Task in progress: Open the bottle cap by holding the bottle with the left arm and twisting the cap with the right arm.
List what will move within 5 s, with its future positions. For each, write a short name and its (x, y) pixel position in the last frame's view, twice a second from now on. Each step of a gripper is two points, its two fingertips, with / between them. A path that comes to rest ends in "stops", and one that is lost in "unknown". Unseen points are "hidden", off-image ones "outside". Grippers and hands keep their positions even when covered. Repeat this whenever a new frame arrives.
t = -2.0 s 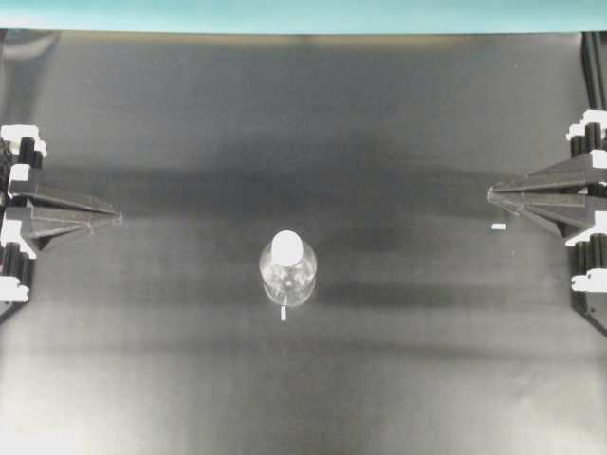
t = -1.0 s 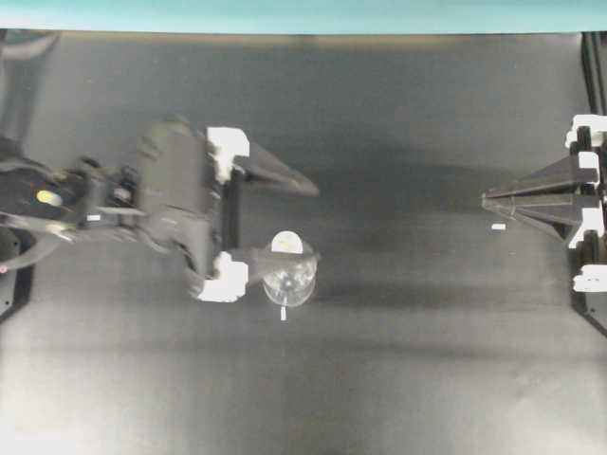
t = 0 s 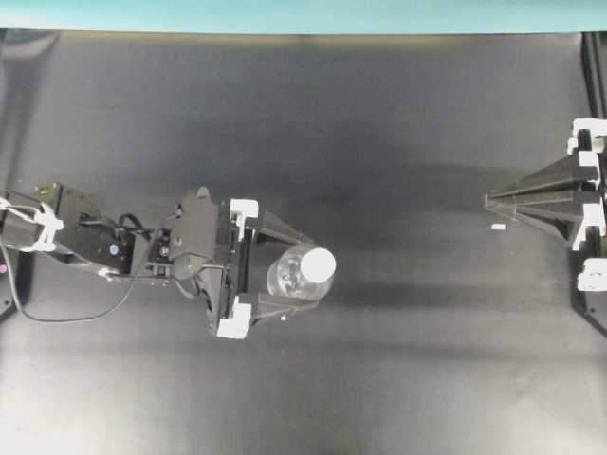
clear plastic bottle: (300, 274) (294, 272) (288, 271) (283, 269) (283, 269) (284, 270) (285, 271) (285, 272) (286, 274) stops
white bottle cap: (318, 264) (306, 259) (294, 253) (282, 247) (282, 247) (282, 247) (286, 247) (286, 248) (294, 250) (297, 254) (291, 256)
robot's left gripper: (315, 242)/(314, 304) (297, 252)/(297, 310) (298, 255)/(298, 304) (299, 257)/(298, 306) (299, 257)/(298, 306) (300, 258)/(299, 307) (301, 259)/(300, 308) (301, 260)/(300, 309) (301, 261)/(300, 310) (301, 265)/(299, 315) (301, 266)/(299, 315)
robot's right gripper: (496, 207)/(496, 198) (496, 206)/(496, 197) (493, 222)/(494, 214) (464, 274)/(470, 231) (324, 252)/(367, 202) (259, 262)/(306, 213) (268, 272)/(312, 227) (280, 264)/(301, 238) (298, 268)/(293, 235) (300, 270)/(287, 238) (298, 285)/(279, 231)

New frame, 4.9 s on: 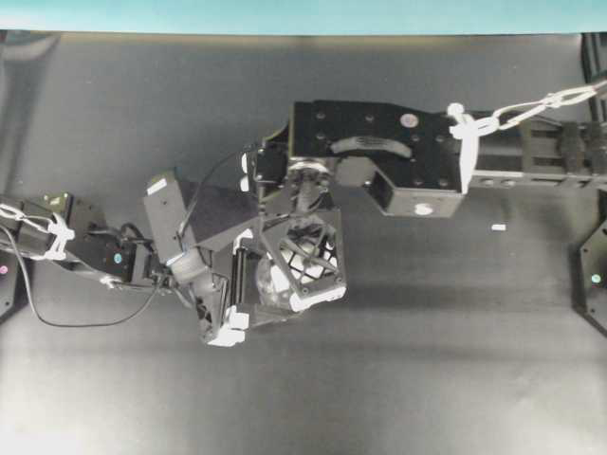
robot's right gripper: (294, 275)/(282, 240) (303, 286)/(306, 215) (258, 258)/(310, 210) (270, 275)/(313, 235) (283, 269)/(303, 242) (288, 283)/(280, 249) (293, 282)/(280, 250) (294, 280)/(280, 247) (305, 298)/(292, 228) (273, 296)/(316, 238) (255, 295)/(301, 248)

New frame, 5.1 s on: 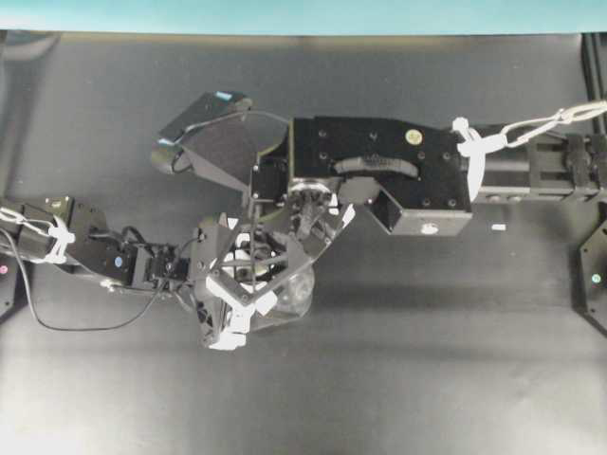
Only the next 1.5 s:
robot's right gripper: (257, 293)/(301, 247) (269, 282)/(307, 242) (273, 289)/(314, 241) (274, 280)/(297, 253)

